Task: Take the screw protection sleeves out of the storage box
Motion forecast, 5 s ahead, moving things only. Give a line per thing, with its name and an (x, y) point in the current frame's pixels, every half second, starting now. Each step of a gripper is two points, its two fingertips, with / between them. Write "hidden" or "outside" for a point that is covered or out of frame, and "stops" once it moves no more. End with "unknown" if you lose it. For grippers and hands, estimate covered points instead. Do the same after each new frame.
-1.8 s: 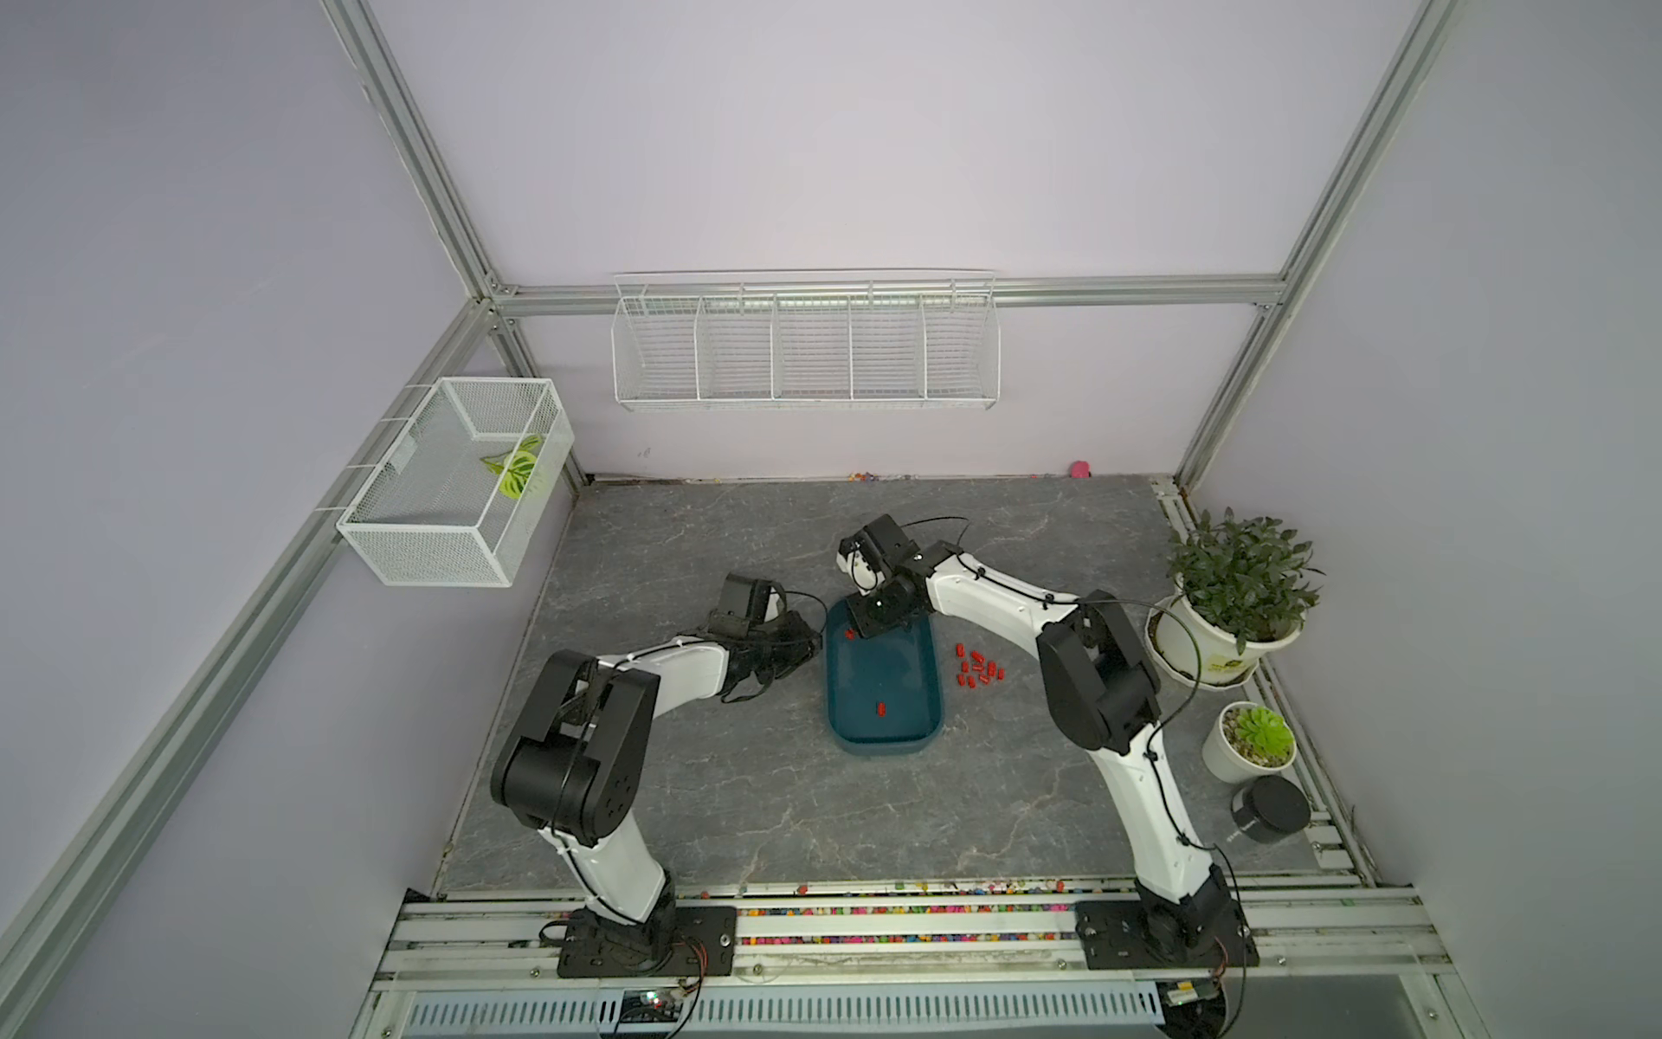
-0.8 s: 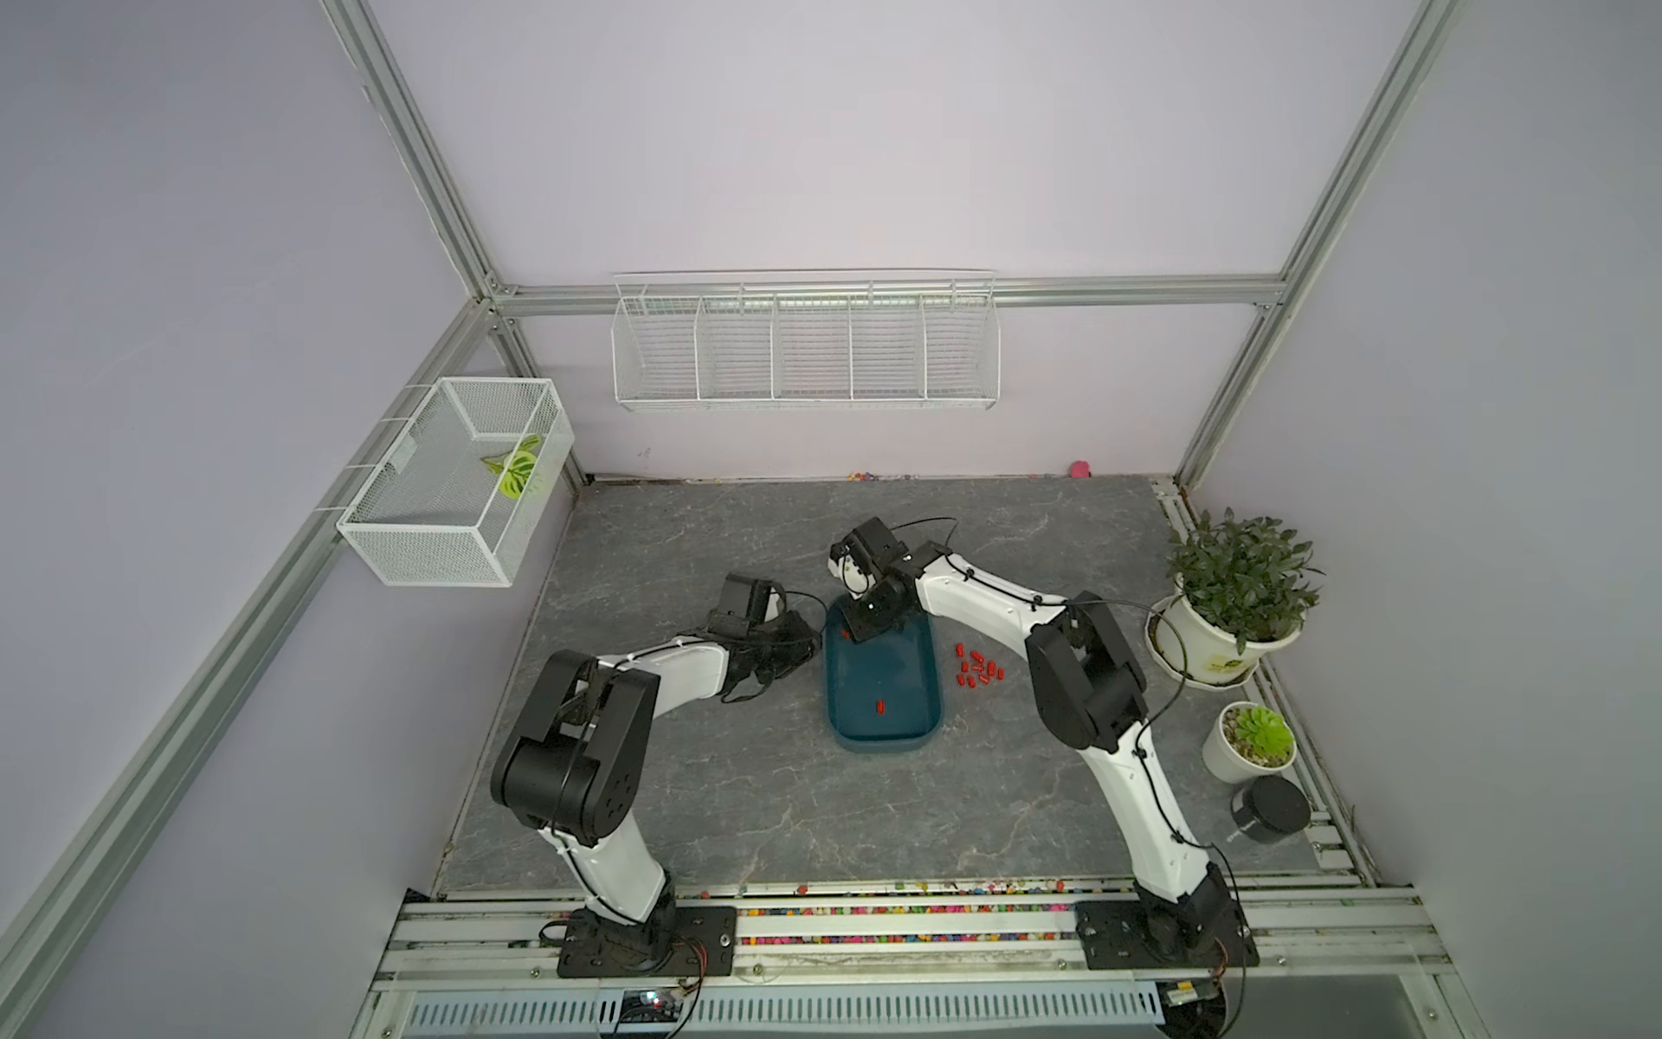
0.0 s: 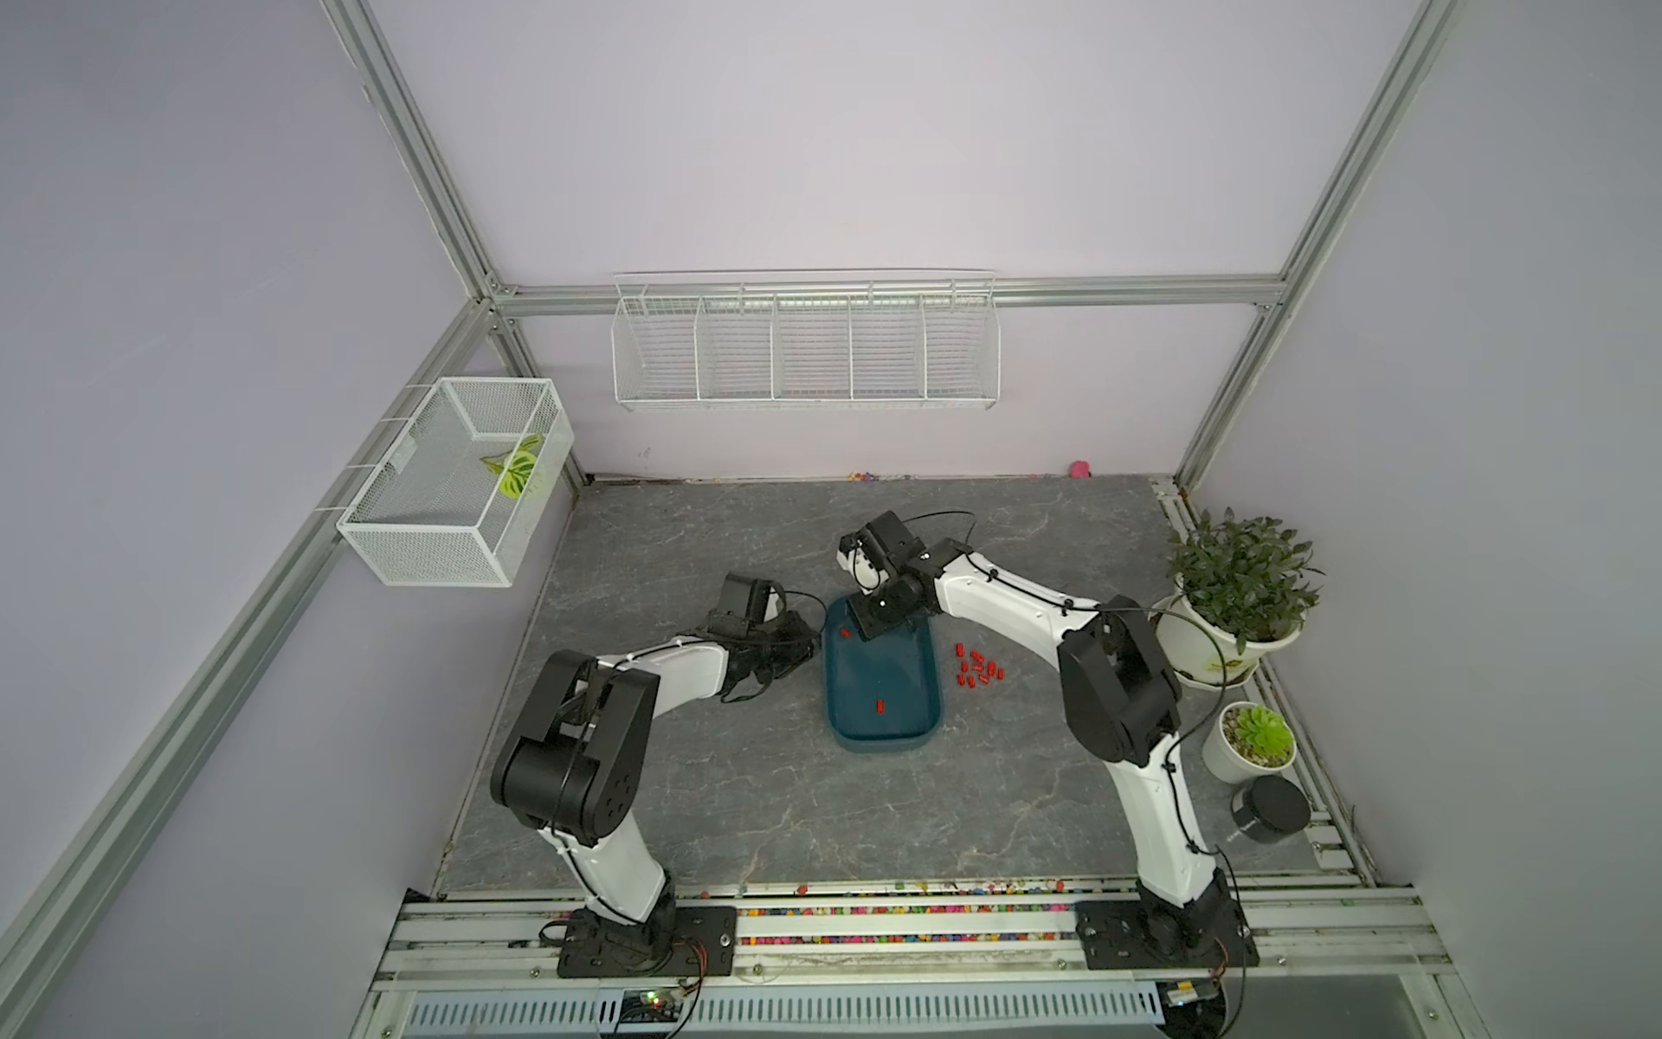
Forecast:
right gripper: (857, 626)/(862, 631) (887, 619)/(892, 624) (935, 621)/(940, 626) (973, 660)/(978, 665) (982, 689)/(987, 695) (982, 691)/(987, 696) (982, 691)/(987, 696) (981, 689)/(987, 697) (980, 681)/(990, 700) (975, 668)/(988, 689) (944, 642)/(965, 667)

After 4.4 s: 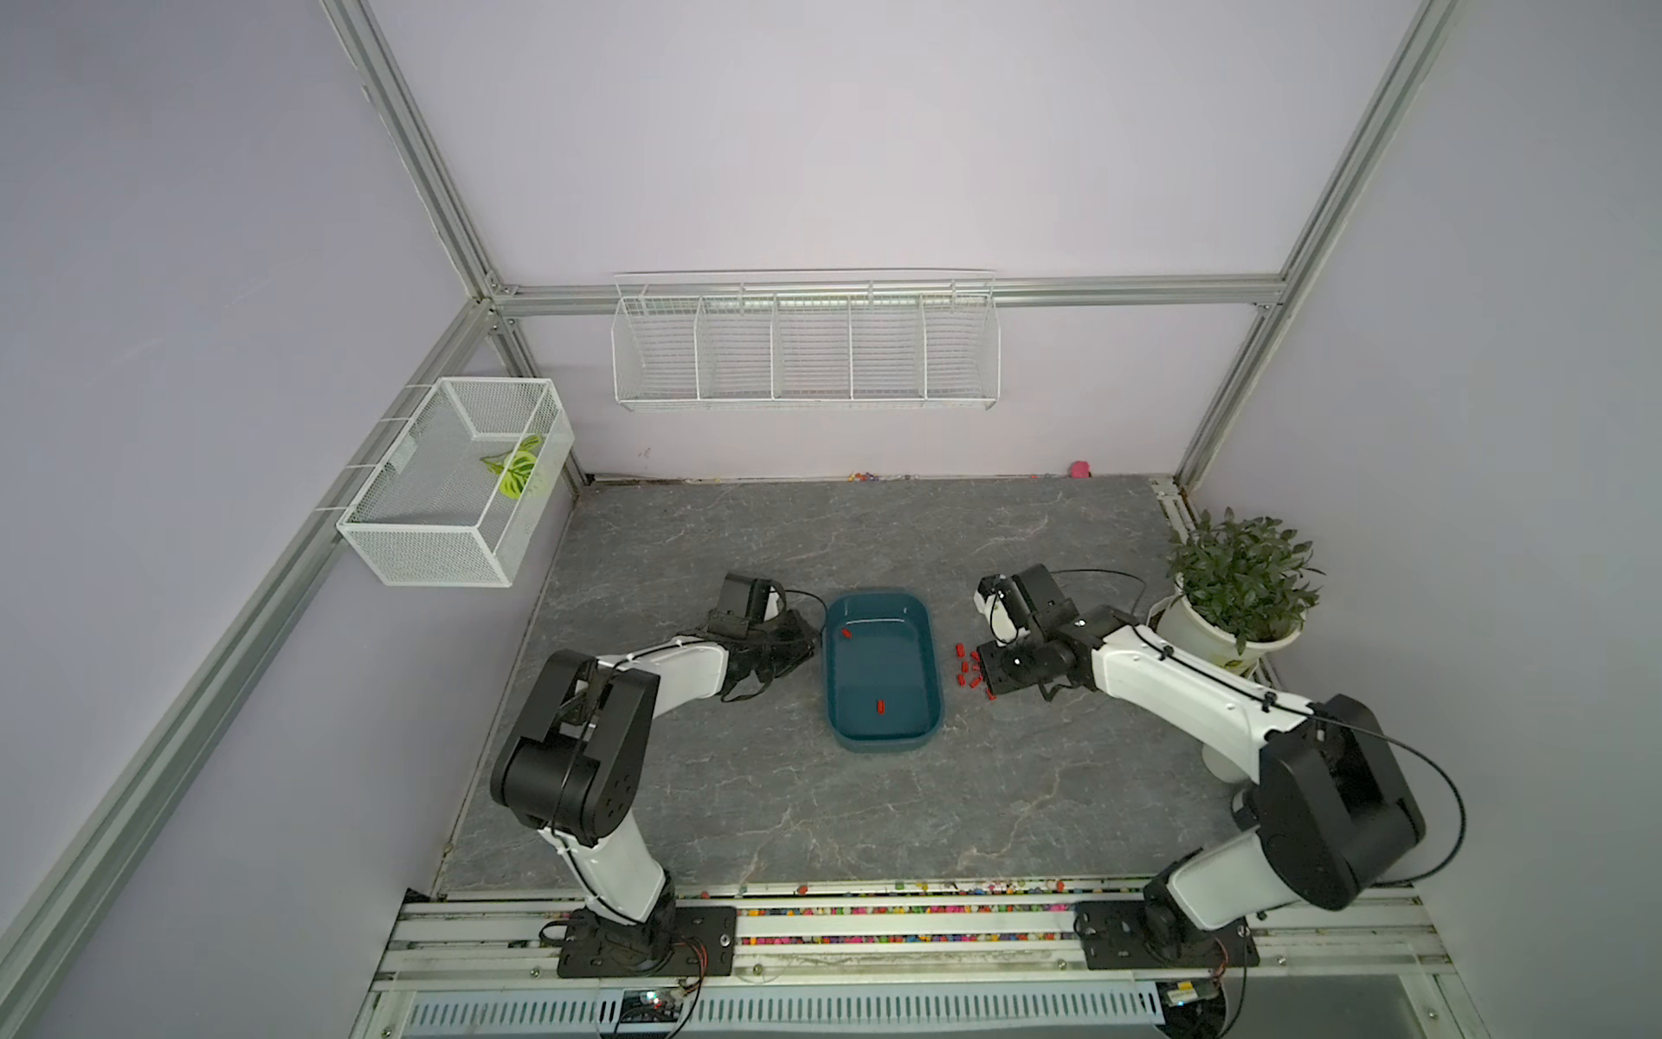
right gripper: (982, 673)/(992, 694) (950, 647)/(970, 671) (906, 650)/(930, 676) (873, 647)/(895, 673) (859, 635)/(879, 661) (849, 627)/(867, 653) (842, 626)/(858, 650) stops

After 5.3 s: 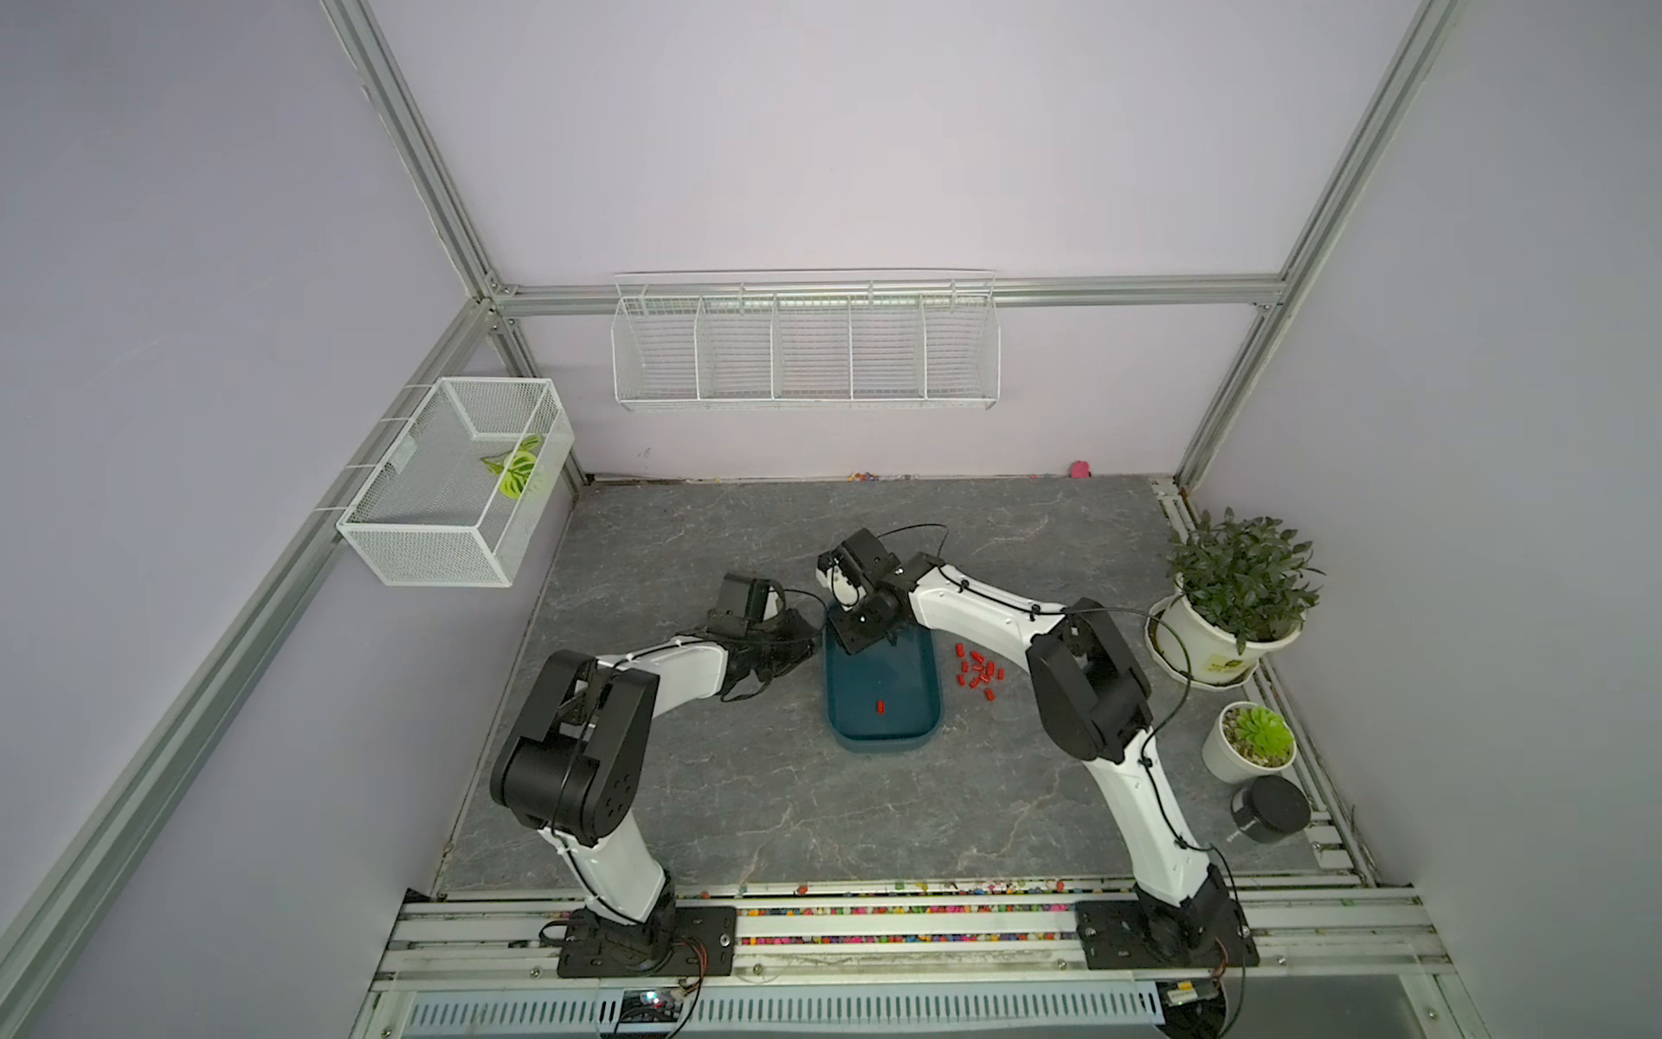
right gripper: (836, 629)/(852, 649) (839, 629)/(849, 644) (841, 631)/(847, 640) (841, 633)/(847, 641) (850, 640)/(855, 648) (865, 634)/(870, 642) (896, 632)/(901, 640) (945, 646)/(950, 654) (982, 680)/(988, 688) (1001, 702)/(1006, 709) (998, 704)/(1003, 712)

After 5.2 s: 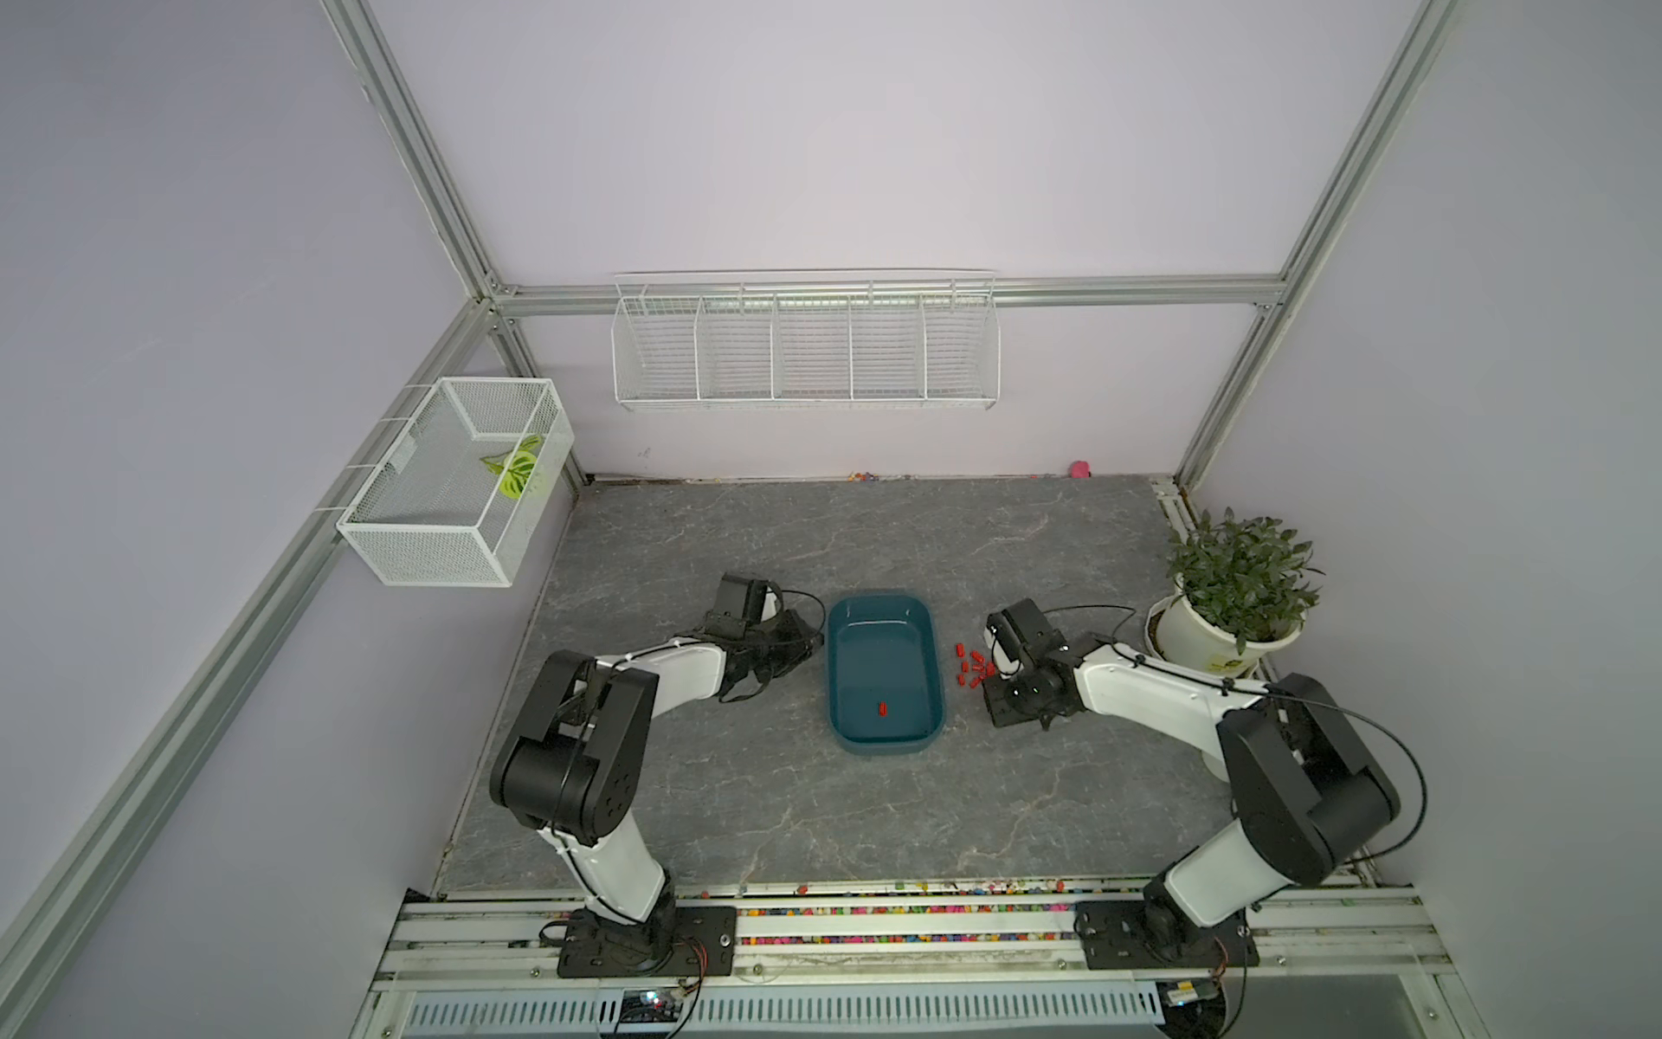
small red sleeve: (883, 712) (883, 712) (883, 712) (883, 712) (883, 712) (882, 712) (872, 709) (852, 704) stops
left gripper: (821, 634)/(818, 644) (818, 636)/(815, 647) (818, 641)/(815, 655) (820, 646)/(818, 664) (832, 653)/(830, 673) (837, 659)/(834, 679) (833, 662)/(828, 677) (832, 662)/(821, 668) (839, 661)/(824, 667) (836, 644)/(828, 663) (797, 703)/(801, 726)
right gripper: (997, 704)/(1002, 712) (995, 699)/(1002, 714) (996, 687)/(1005, 706) (994, 676)/(1005, 697) (977, 664)/(995, 688) (951, 657)/(975, 685) (941, 666)/(967, 692) (942, 667)/(968, 693) (935, 661)/(959, 687) (921, 641)/(942, 664) (900, 613)/(918, 633)

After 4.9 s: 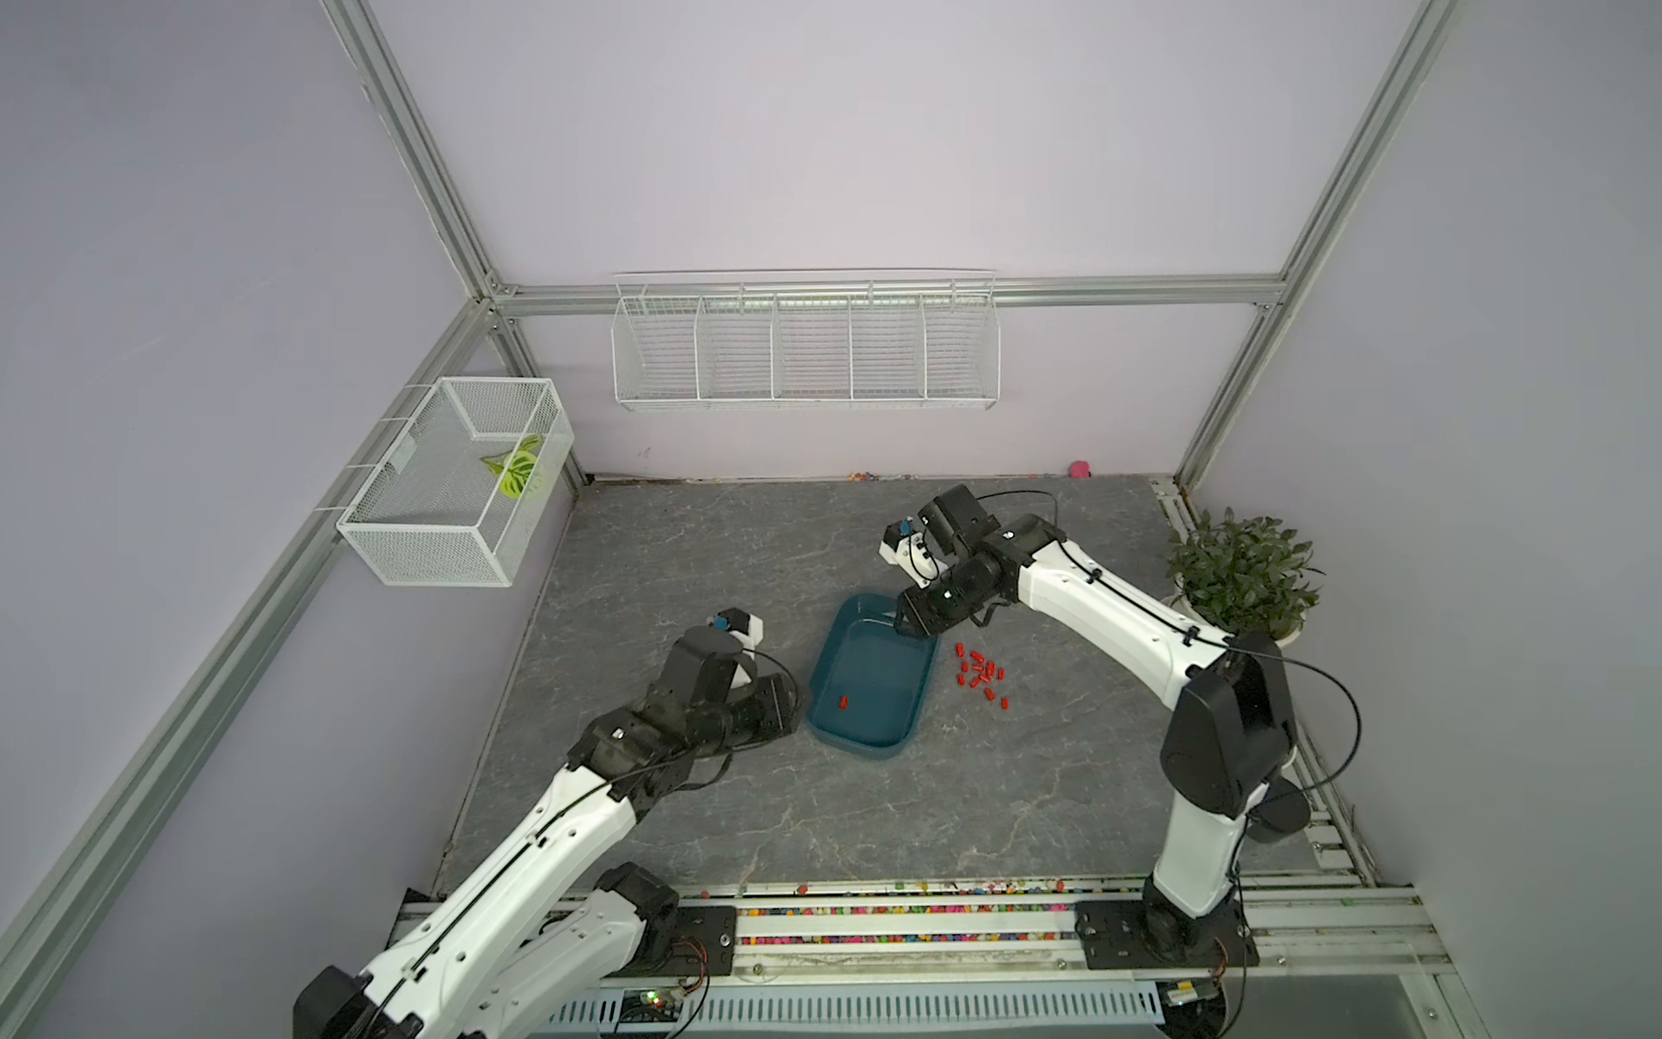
left gripper: (792, 696)/(795, 720) (818, 732)/(826, 753) (821, 732)/(827, 749) (823, 732)/(828, 745) (808, 725)/(813, 738) (789, 709)/(795, 722) (785, 707)/(787, 724) (757, 702)/(760, 720) stops
right gripper: (898, 618)/(917, 639) (906, 592)/(925, 610) (897, 599)/(912, 613) (888, 605)/(898, 616) (898, 616)/(909, 626) (919, 629)/(930, 640) (906, 624)/(923, 642) (856, 635)/(877, 657) (814, 680)/(832, 699) (795, 696)/(813, 714) (792, 694)/(810, 712)

